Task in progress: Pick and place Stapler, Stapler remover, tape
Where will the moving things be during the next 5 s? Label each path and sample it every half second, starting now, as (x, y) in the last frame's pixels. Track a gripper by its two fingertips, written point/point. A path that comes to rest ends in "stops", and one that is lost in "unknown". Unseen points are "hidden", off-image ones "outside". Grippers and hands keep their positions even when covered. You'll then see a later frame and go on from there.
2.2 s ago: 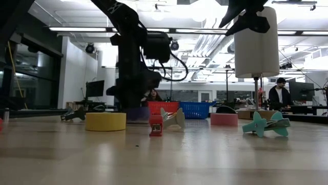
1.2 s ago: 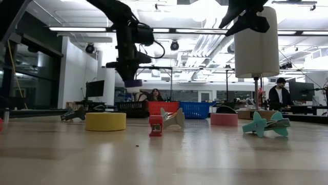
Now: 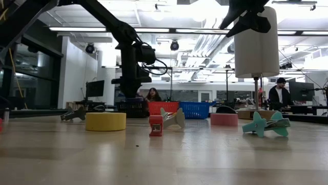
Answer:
robot's left gripper: (131, 103)/(132, 103) (129, 105)/(130, 106) (129, 109)/(130, 109) (134, 100)/(136, 100) (130, 98)/(135, 98) (133, 85)/(138, 84) (130, 60)/(135, 58) (122, 57)/(126, 56) stops
robot's right gripper: (221, 31)/(227, 37) (221, 31)/(227, 37) (221, 31)/(227, 37) (221, 31)/(227, 37) (221, 31)/(227, 37) (222, 31)/(227, 38) (222, 42)/(226, 49) (229, 51)/(234, 60) (237, 54)/(247, 64) (239, 61)/(258, 76) (257, 106)/(283, 116)

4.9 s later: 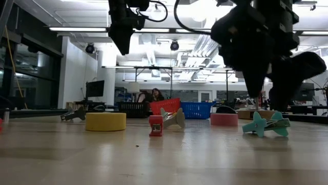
teal staple remover: (266, 124) (261, 124) (261, 124) (261, 124) (262, 124) (268, 124) (272, 125) (245, 93) (211, 78) (200, 81) (199, 92)
robot's left gripper: (123, 55)/(126, 54) (123, 55)/(126, 54) (122, 55)/(125, 54) (122, 55)/(125, 54) (122, 55)/(125, 54) (123, 55)/(125, 54) (123, 55)/(125, 54) (121, 50)/(124, 49) (110, 54)/(114, 52) (100, 63)/(105, 58) (97, 50)/(102, 43)
robot's right gripper: (253, 97)/(278, 109) (255, 122)/(280, 130) (245, 109)/(272, 119) (235, 111)/(262, 122) (240, 122)/(270, 132) (258, 126)/(278, 132) (270, 129)/(279, 131) (234, 92)/(241, 95) (207, 81)/(211, 83) (195, 83)/(198, 85) (195, 98)/(199, 100)

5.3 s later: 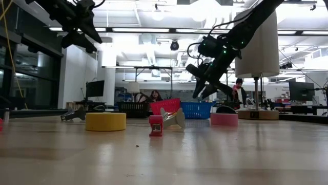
teal staple remover: (199, 98) (196, 102) (196, 104) hidden hidden hidden hidden hidden hidden hidden hidden
robot's right gripper: (194, 98)/(198, 100) (190, 102)/(194, 104) (188, 101)/(195, 105) (186, 97)/(196, 104) (184, 82)/(193, 89) (197, 84)/(203, 90) (215, 88)/(211, 92) (228, 92)/(221, 94) (233, 108)/(226, 108) (232, 118)/(225, 117) (232, 122)/(226, 120)

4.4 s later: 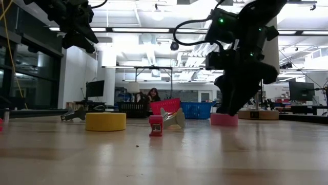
pink tape roll: (224, 119) (227, 120) (226, 116) (211, 95) (191, 46) (182, 8) (184, 1) (180, 0) (162, 0) (152, 1) (151, 1)
robot's left gripper: (95, 51)/(97, 43) (95, 51)/(98, 43) (95, 51)/(98, 43) (95, 50)/(98, 43) (110, 38)/(112, 28) (134, 32)/(135, 22) (150, 17)/(149, 7) (153, 9)/(154, 0) (154, 7)/outside (154, 9)/outside (154, 7)/(154, 1)
robot's right gripper: (230, 115)/(223, 114) (232, 121)/(226, 120) (234, 122)/(230, 121) (220, 109)/(219, 109) (182, 38)/(182, 39) outside outside outside outside outside outside

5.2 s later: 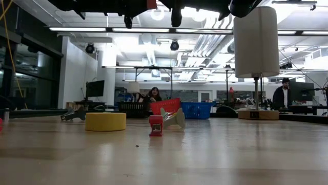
pink tape roll: (151, 1) (151, 3) (142, 32) (132, 62) (133, 79) (135, 92) (137, 99) (138, 101) stops
robot's left gripper: (154, 7)/(154, 5) (154, 9)/(154, 7) (144, 29)/(145, 28) (130, 69)/(131, 68) (130, 83)/(132, 83) (131, 95)/(132, 95) (133, 103)/(134, 102) (133, 104)/(134, 104) (132, 106)/(134, 106) (134, 106)/(135, 106) (133, 106)/(137, 105)
robot's right gripper: outside outside outside (181, 4)/(184, 12) (188, 17)/(192, 23) (194, 29)/(198, 35) (197, 34)/(202, 39) stops

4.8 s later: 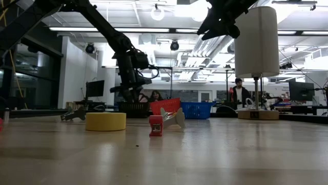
robot's left gripper: (132, 106)/(137, 106) (130, 102)/(135, 101) (129, 85)/(133, 84) (125, 60)/(128, 59) (114, 41)/(117, 39) (111, 39)/(113, 37) (102, 51)/(104, 49) (105, 66)/(104, 63) (100, 82)/(91, 79) (104, 96)/(76, 95) (107, 121)/(79, 124)
robot's right gripper: (198, 35)/(202, 39) (198, 35)/(202, 40) (198, 35)/(202, 40) (198, 36)/(202, 41) (198, 36)/(202, 41) (199, 36)/(203, 41) (203, 40)/(206, 45) (204, 41)/(207, 46) (204, 39)/(207, 45) (204, 37)/(207, 44) (204, 36)/(207, 42)

